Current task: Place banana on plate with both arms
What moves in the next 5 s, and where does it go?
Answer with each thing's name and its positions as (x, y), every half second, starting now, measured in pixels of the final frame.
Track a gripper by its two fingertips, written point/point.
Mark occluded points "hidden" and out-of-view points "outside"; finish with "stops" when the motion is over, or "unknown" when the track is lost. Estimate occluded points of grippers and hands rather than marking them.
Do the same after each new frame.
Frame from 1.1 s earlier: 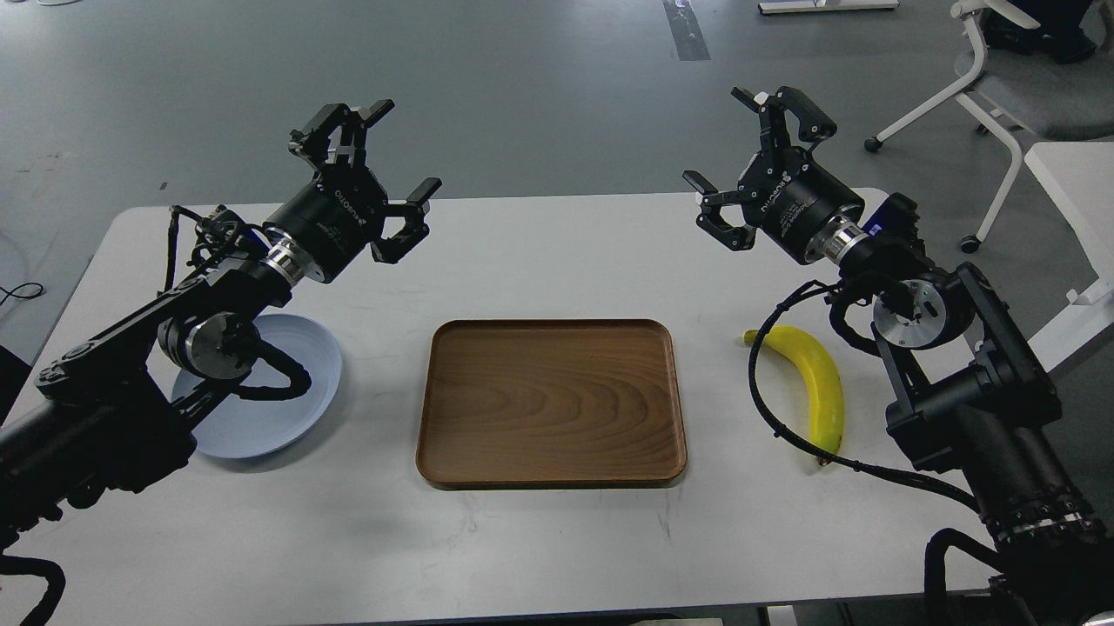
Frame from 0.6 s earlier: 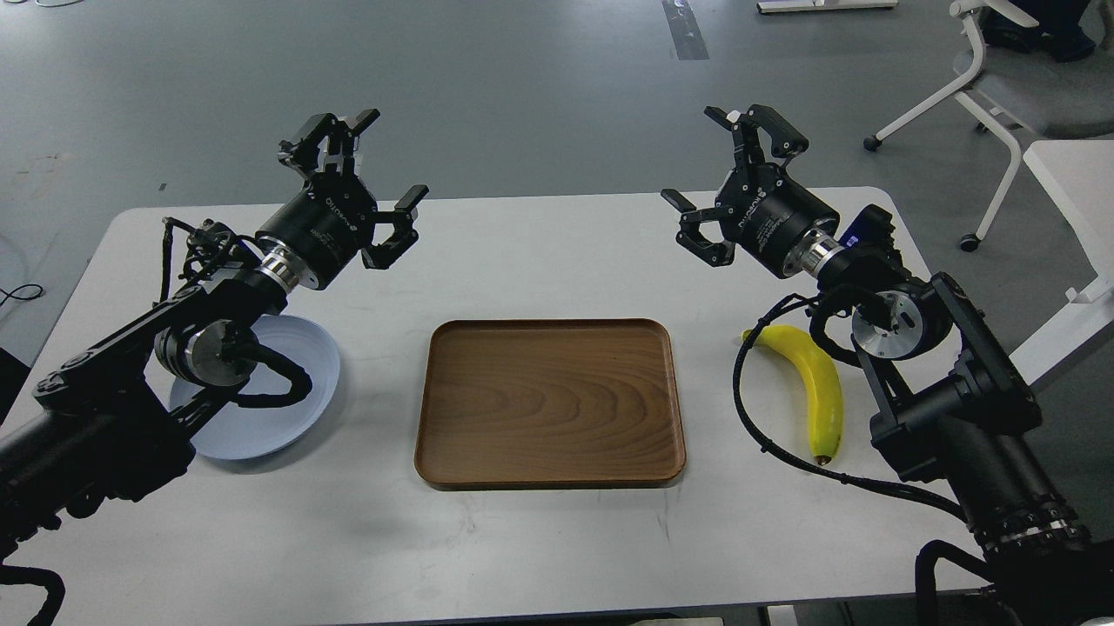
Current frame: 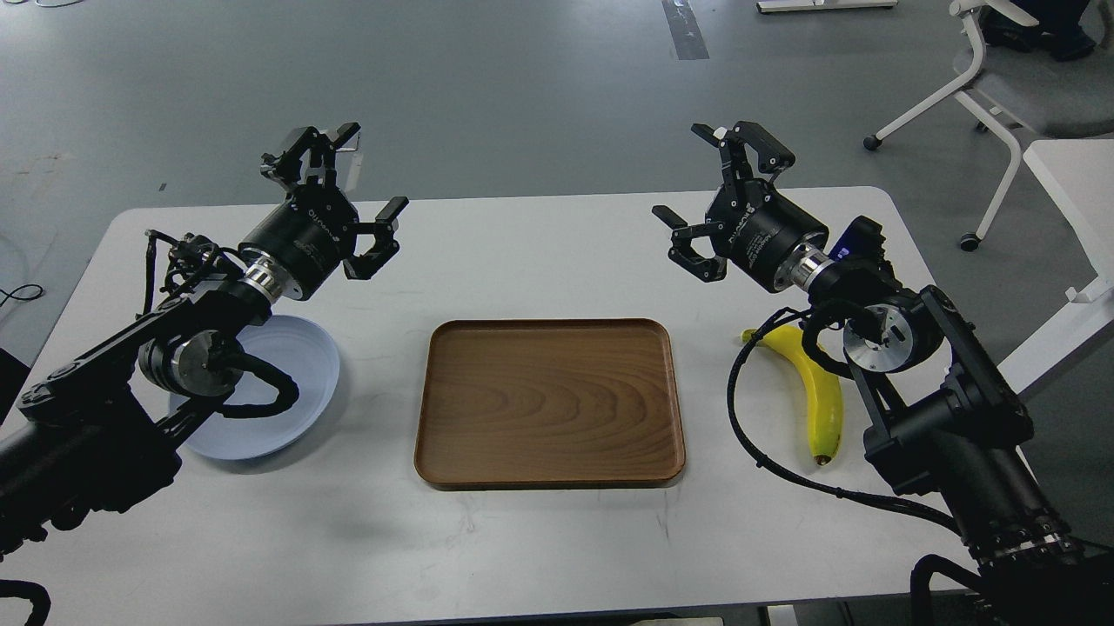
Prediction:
light blue plate: (256, 386) (256, 386) (256, 386) (256, 386) (256, 386) (256, 386) (256, 386) (256, 385) (261, 374) (318, 323) (496, 357)
robot's left gripper: (344, 127)/(390, 193) (345, 127)/(392, 192) (371, 113)/(421, 182) (335, 144)/(379, 209) (207, 244)/(162, 266) (163, 364)/(97, 360) (207, 364)/(147, 369) (182, 375)/(182, 375) (178, 364)/(178, 364) (241, 259)/(241, 259) (450, 298)/(450, 298)
robot's right gripper: (701, 127)/(661, 202) (712, 123)/(674, 199) (720, 104)/(697, 183) (733, 86)/(685, 165) (775, 124)/(721, 195) (776, 133)/(723, 203) (776, 154)/(724, 223) (776, 156)/(725, 225) (777, 162)/(726, 230) (802, 149)/(747, 216) (823, 143)/(766, 211)

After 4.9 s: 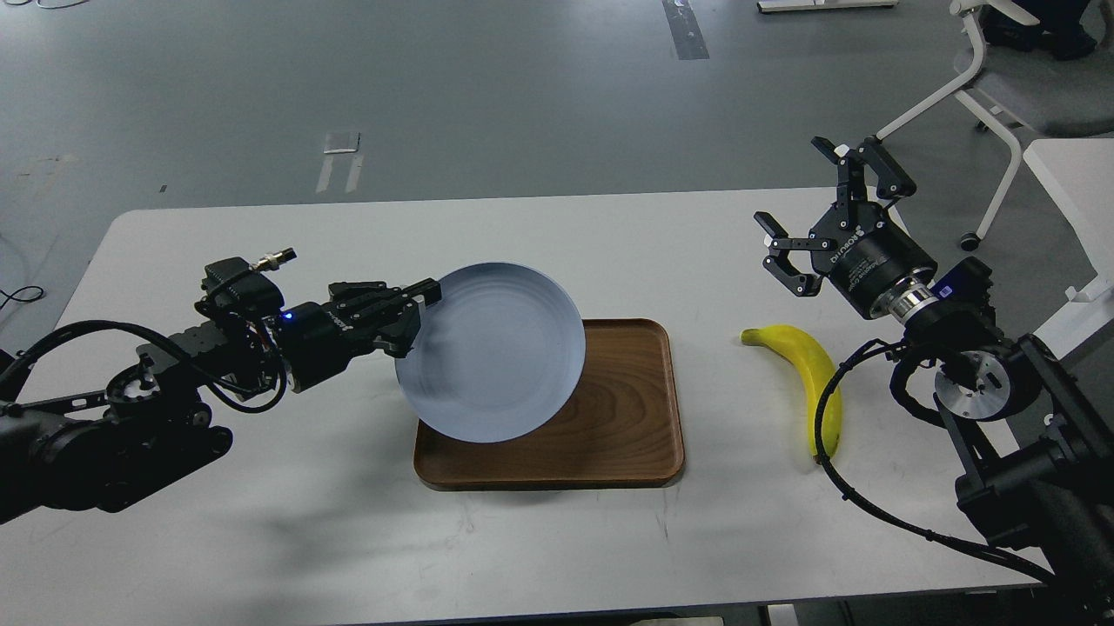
light blue plate: (491, 351) (539, 407) stops
yellow banana: (813, 379) (813, 379) (813, 379) (813, 379) (813, 379) (813, 379) (813, 375) (668, 328) (584, 365) (563, 382) (562, 383)
robot's left gripper: (437, 292)/(437, 292) (492, 350)/(492, 350) (510, 357)/(477, 333) (533, 232)/(485, 228) (385, 25)/(400, 100) (360, 64)/(380, 137) (356, 83)/(376, 154) (343, 92)/(362, 162) (320, 95)/(340, 164) (325, 89)/(347, 159) (331, 84)/(368, 155)
robot's right gripper: (822, 142)/(766, 210) (823, 147)/(767, 214) (823, 148)/(767, 215) (832, 157)/(783, 226) (850, 245)/(902, 266) (812, 360)/(868, 371) (825, 385)/(825, 385) (707, 309)/(707, 309) (561, 390)/(605, 358) (543, 300)/(599, 291) (772, 63)/(732, 143)

